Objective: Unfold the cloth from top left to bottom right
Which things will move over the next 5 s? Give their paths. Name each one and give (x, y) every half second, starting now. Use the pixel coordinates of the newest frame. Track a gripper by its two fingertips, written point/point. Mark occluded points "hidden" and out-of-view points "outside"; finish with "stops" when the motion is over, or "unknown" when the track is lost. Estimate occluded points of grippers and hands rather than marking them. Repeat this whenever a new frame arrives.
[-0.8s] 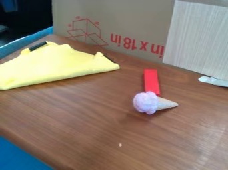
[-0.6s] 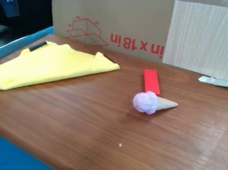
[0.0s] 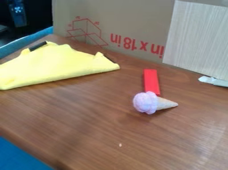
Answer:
yellow cloth: (52, 66) (52, 66) (52, 66) (52, 66) (52, 66) (53, 65) (54, 64) (52, 63) (49, 61) (46, 59) (48, 61)
black robot gripper: (20, 27)/(22, 21) (23, 38)/(24, 31) (24, 41)/(25, 34) (27, 42)/(28, 36) (35, 51)/(35, 43) (40, 53)/(41, 47) (40, 52)/(42, 48) (38, 47)/(40, 45) (32, 42)/(35, 40) (28, 39)/(33, 37) (29, 45)/(35, 43)

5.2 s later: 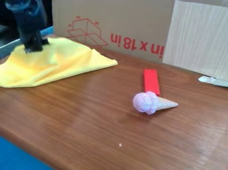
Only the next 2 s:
yellow cloth: (50, 64) (55, 68) (58, 75) (59, 80) (55, 85)
black robot gripper: (30, 53)/(37, 50) (23, 90)/(34, 82) (11, 114)/(26, 102) (5, 125)/(23, 114) (24, 125)/(38, 117)

